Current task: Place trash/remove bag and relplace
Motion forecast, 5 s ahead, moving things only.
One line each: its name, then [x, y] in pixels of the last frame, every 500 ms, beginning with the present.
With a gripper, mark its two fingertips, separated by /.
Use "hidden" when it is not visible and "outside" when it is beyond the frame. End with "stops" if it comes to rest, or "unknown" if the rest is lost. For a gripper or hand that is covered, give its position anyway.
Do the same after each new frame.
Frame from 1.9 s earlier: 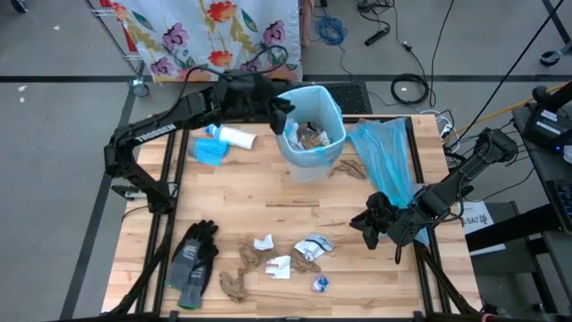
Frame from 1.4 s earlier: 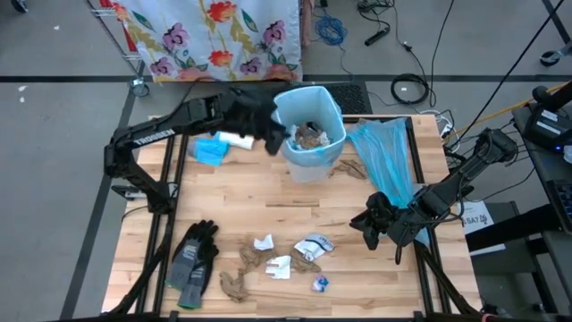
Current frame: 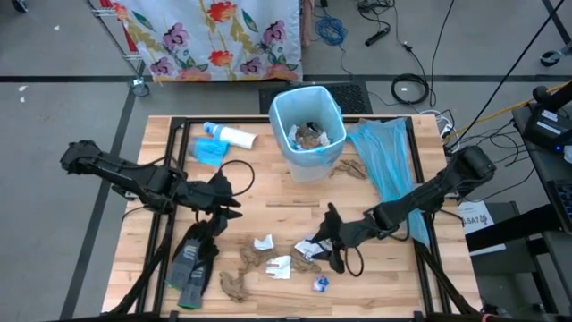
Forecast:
trash bin with blue liner: [307, 132] [307, 132] [307, 132] [307, 132] [307, 132] [307, 132] [307, 132] [312, 138] [318, 146] [322, 150] [322, 150]
white printed receipt: [316, 245] [315, 246] [312, 247] [317, 225] [320, 191] [314, 127] [309, 130] [314, 138] [322, 148] [326, 153] [326, 153]
robot's left gripper: [241, 206]/[242, 214] [241, 203]/[243, 211] [253, 204]/[255, 212] [261, 210]/[263, 218] [263, 210]/[266, 217] [264, 207]/[268, 213] [260, 213]/[264, 219] [257, 218]/[261, 225] [253, 223]/[255, 231] [254, 223]/[254, 233] [258, 238]/[257, 248]
robot's right gripper: [310, 257]/[310, 243] [318, 258]/[312, 241] [315, 250]/[313, 242] [318, 240]/[318, 240] [316, 184]/[316, 184] [319, 112]/[319, 112] [311, 119]/[317, 110] [325, 144]/[332, 133] [332, 168]/[340, 156] [341, 167]/[350, 157] [352, 224]/[359, 213]

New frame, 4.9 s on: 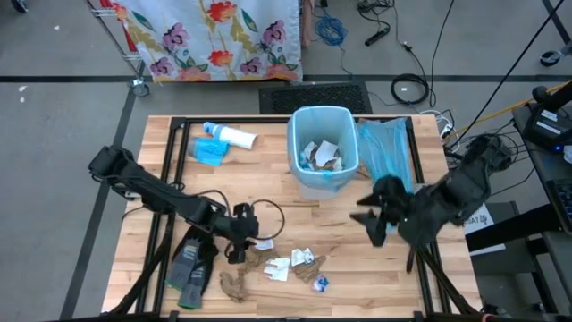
trash bin with blue liner: [322, 150] [322, 150] [322, 150] [322, 150] [322, 150] [322, 150] [322, 150] [322, 150] [320, 150] [316, 149] [300, 148]
white printed receipt: [326, 153] [326, 153] [326, 153] [326, 153] [326, 153] [326, 153] [326, 153] [326, 153] [325, 152] [322, 151] [308, 149]
small white crumpled paper: [264, 242] [273, 239] [283, 236] [302, 197] [318, 150] [317, 147] [319, 157] [323, 162] [321, 162] [318, 162] [302, 159]
robot's left gripper: [256, 234]/[256, 244] [263, 244]/[261, 253] [269, 245]/[269, 246] [303, 212]/[303, 212] [313, 142]/[314, 144] [319, 137]/[325, 145] [298, 138]/[306, 146] [273, 168]/[280, 176] [270, 195]/[276, 202] [252, 193]/[257, 201] [240, 191]/[244, 199]
robot's right gripper: [350, 214]/[357, 203] [360, 242]/[370, 233] [371, 261]/[380, 251] [390, 241]/[397, 230] [385, 232]/[389, 222] [384, 224]/[387, 214] [383, 202]/[387, 193] [380, 187]/[386, 180] [372, 162]/[380, 159] [344, 151]/[352, 150] [331, 158]/[339, 156]

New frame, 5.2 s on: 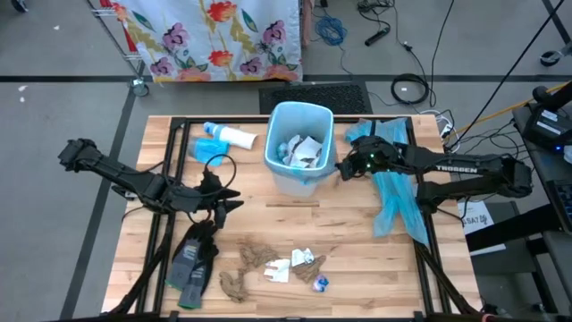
crumpled brown paper: [353, 172] [353, 172] [353, 172] [353, 172] [356, 170] [355, 162] [345, 147] [323, 144] [302, 140] [284, 138] [284, 138]
robot's left gripper: [241, 194]/[244, 202] [241, 196]/[244, 203] [241, 196]/[244, 203] [241, 199]/[244, 207] [241, 200]/[244, 207] [241, 197]/[244, 205] [243, 193]/[245, 203] [243, 191]/[245, 202] [242, 191]/[244, 201] [244, 200]/[244, 211] [246, 237]/[242, 248]
robot's right gripper: [335, 165]/[342, 161] [333, 152]/[339, 146] [355, 172]/[360, 163] [350, 175]/[357, 167] [355, 177]/[356, 176] [362, 174]/[362, 174] [341, 139]/[341, 139] [294, 115]/[294, 114] [295, 114]/[303, 108] [337, 145]/[344, 138] [353, 208]/[361, 201]

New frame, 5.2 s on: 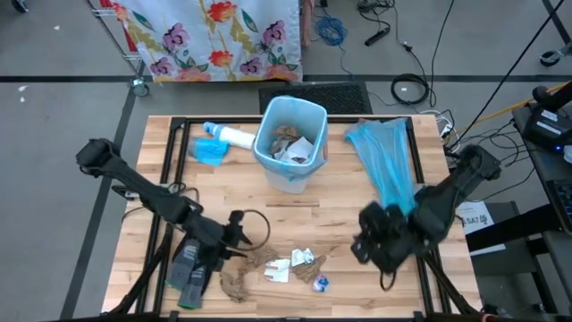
crumpled brown paper: [256, 256] [256, 256] [256, 256] [266, 221] [276, 150] [286, 126] [291, 144] stops
robot's left gripper: [251, 245]/[247, 257] [253, 249]/[249, 259] [260, 257]/[260, 258] [261, 230]/[261, 230] [266, 148]/[267, 149] [278, 127]/[281, 132] [276, 124]/[281, 134] [248, 163]/[248, 176] [242, 197]/[243, 207] [240, 203]/[242, 211] [240, 203]/[243, 211]
robot's right gripper: [354, 236]/[362, 228] [349, 259]/[356, 253] [347, 258]/[354, 252] [348, 256]/[355, 249] [340, 260]/[346, 256] [336, 253]/[343, 249] [335, 251]/[342, 248] [330, 251]/[336, 247] [324, 268]/[328, 260] [324, 288]/[327, 277] [318, 290]/[320, 282]

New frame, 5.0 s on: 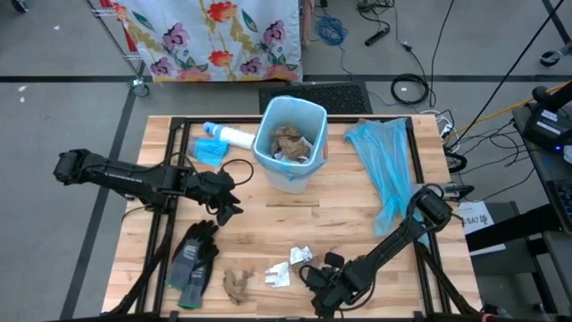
blue and white wrapper: hidden hidden [330, 200] [302, 120] [301, 127] [300, 134] [296, 137] [302, 145] stops
robot's left gripper: [240, 203]/[243, 211] [240, 202]/[242, 211] [241, 202]/[244, 210] [242, 199]/[245, 207] [242, 199]/[245, 207] [243, 197]/[247, 205] [243, 197]/[247, 205] [243, 197]/[247, 205] [243, 199]/[246, 208] [236, 217]/[239, 223] [231, 236]/[236, 242]
robot's right gripper: [318, 290]/[320, 282] [335, 275]/[335, 275] [332, 197]/[332, 197] [302, 126]/[303, 125] [290, 127]/[297, 121] [297, 140]/[305, 130] [297, 145]/[299, 131] [301, 129]/[310, 116] [334, 146]/[344, 136] [344, 199]/[353, 188] [341, 237]/[348, 228]

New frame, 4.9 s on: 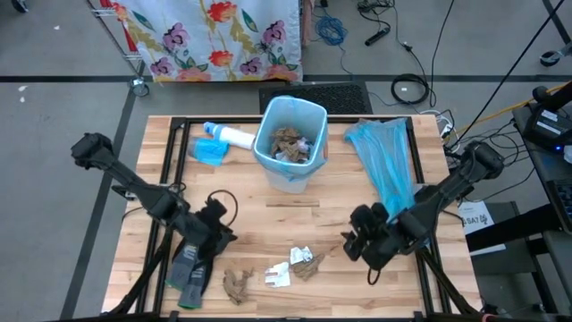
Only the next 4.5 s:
crumpled brown paper: [236, 285] [236, 285] [236, 285] [236, 285] [236, 279] [238, 246] [243, 180] [264, 131] [284, 122] [289, 136]
robot's left gripper: [232, 232]/[237, 238] [234, 253]/[239, 258] [232, 277]/[238, 283] [231, 283]/[237, 290] [232, 287]/[233, 287] [239, 249]/[239, 249] [244, 179]/[244, 179] [266, 120]/[267, 122] [283, 111]/[287, 121] [262, 136]/[265, 146]
robot's right gripper: [341, 232]/[349, 223] [342, 249]/[349, 240] [341, 251]/[348, 242] [341, 252]/[348, 242] [342, 252]/[348, 242] [342, 249]/[348, 240] [336, 238]/[344, 230] [329, 222]/[339, 216] [325, 218]/[334, 213] [324, 219]/[332, 213]

